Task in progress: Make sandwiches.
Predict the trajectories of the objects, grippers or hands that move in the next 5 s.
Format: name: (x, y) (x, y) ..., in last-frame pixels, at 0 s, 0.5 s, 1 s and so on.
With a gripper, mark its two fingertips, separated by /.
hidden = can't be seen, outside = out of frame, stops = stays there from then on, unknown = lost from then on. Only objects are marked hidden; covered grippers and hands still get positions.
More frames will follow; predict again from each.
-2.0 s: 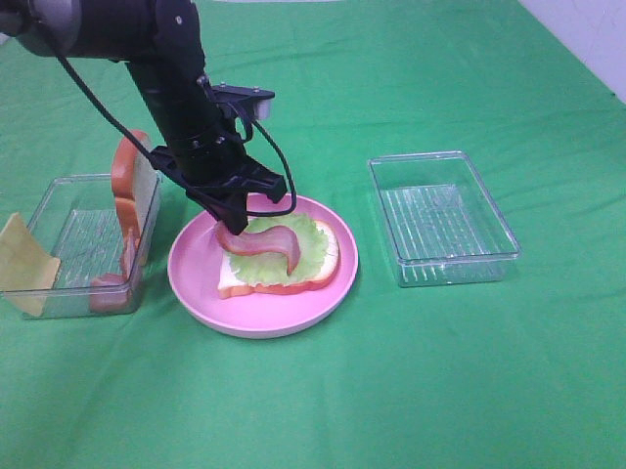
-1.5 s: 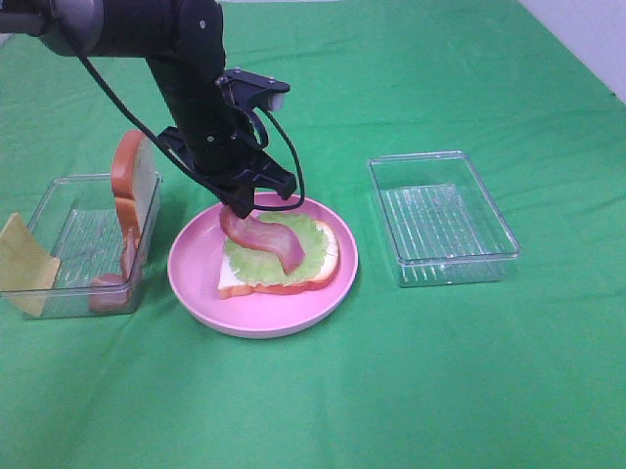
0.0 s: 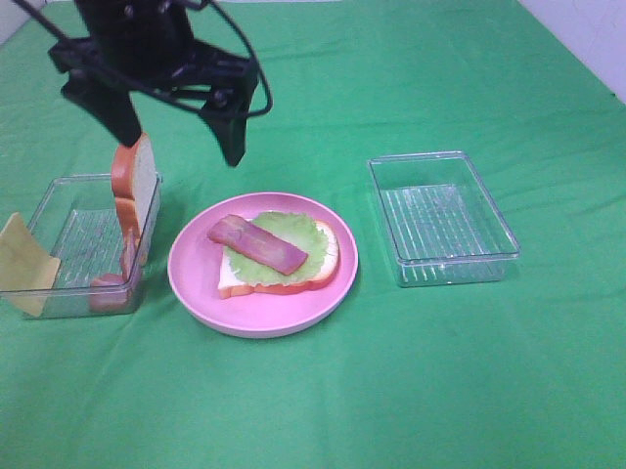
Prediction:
bacon strip: (116, 281) (116, 281) (116, 281) (116, 281) (116, 281) (116, 281) (112, 282) (121, 227) (210, 185) (316, 193) (347, 234)
black robot gripper: (131, 147)/(234, 165) (59, 221)/(173, 241) (44, 247)/(158, 259) (56, 249)/(167, 247) (84, 259)/(160, 255) (116, 271)/(145, 270) (116, 269)/(127, 268) (102, 207)/(112, 207) (201, 155)/(211, 153) (306, 166)/(315, 161) (332, 220)/(341, 215)

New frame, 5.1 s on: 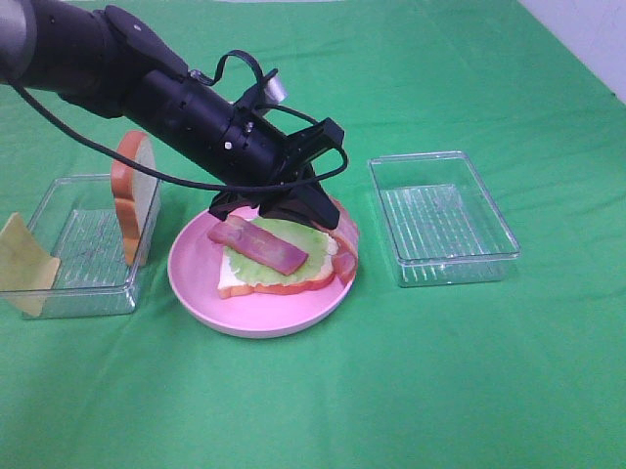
bacon strip: (343, 242) (297, 230) (284, 240) (274, 248) stops
black robot gripper: (329, 232)/(337, 227) (261, 224)/(269, 221) (247, 222)/(255, 222) (227, 151)/(302, 145) (123, 39)/(219, 42) (64, 100)/(131, 104) (14, 187)/(45, 191) (0, 222)/(33, 224) (0, 238)/(47, 238) (2, 245)/(45, 247) (7, 243)/(27, 246)

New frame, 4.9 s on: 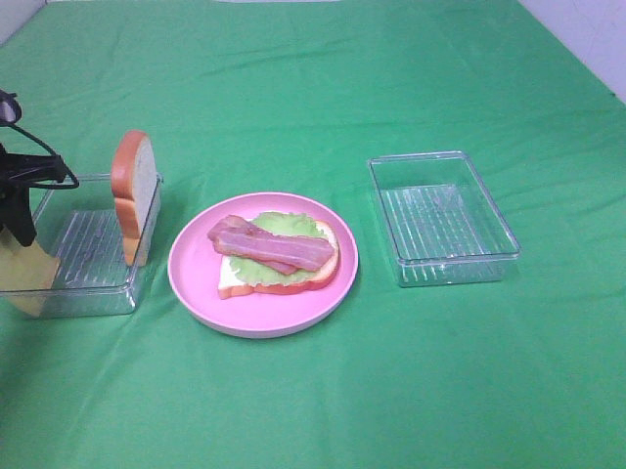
yellow cheese slice: (24, 265) (27, 265) (35, 165) (111, 68) (266, 142) (303, 227) (276, 247) (271, 251) stops
black robot gripper: (5, 242)/(27, 246) (14, 245)/(25, 245) (21, 143)/(29, 143) (94, 45)/(103, 45) (253, 121)/(262, 119) (288, 207)/(297, 206) (245, 211)/(286, 211) (191, 138)/(273, 140) (114, 28)/(212, 33) (65, 62)/(163, 61) (77, 148)/(169, 147)

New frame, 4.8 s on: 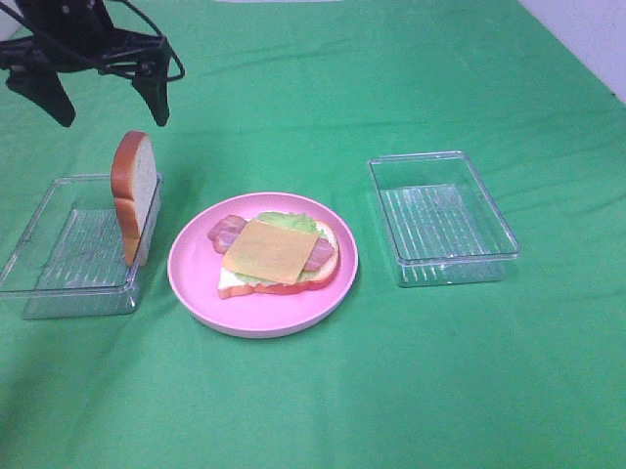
white bread slice: (135, 196) (135, 196) (152, 161) (171, 122) (201, 105) (253, 160) (271, 194) (289, 203) (303, 209) (287, 224) (264, 234)
black robot gripper: (67, 126)/(161, 126) (91, 181)/(180, 178) (120, 150)/(187, 145) (149, 113)/(194, 106) (186, 96)/(213, 87) (238, 148)/(264, 138) (259, 181)/(285, 174) (276, 188)/(302, 182) (290, 194)/(316, 188) (260, 208)/(306, 204) (199, 185)/(287, 185)

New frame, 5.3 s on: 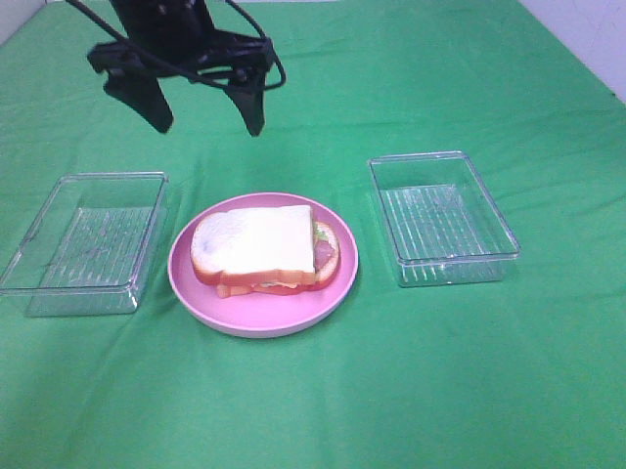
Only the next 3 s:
black robot gripper: (163, 133)/(255, 135) (27, 86)/(54, 88) outside outside outside outside outside

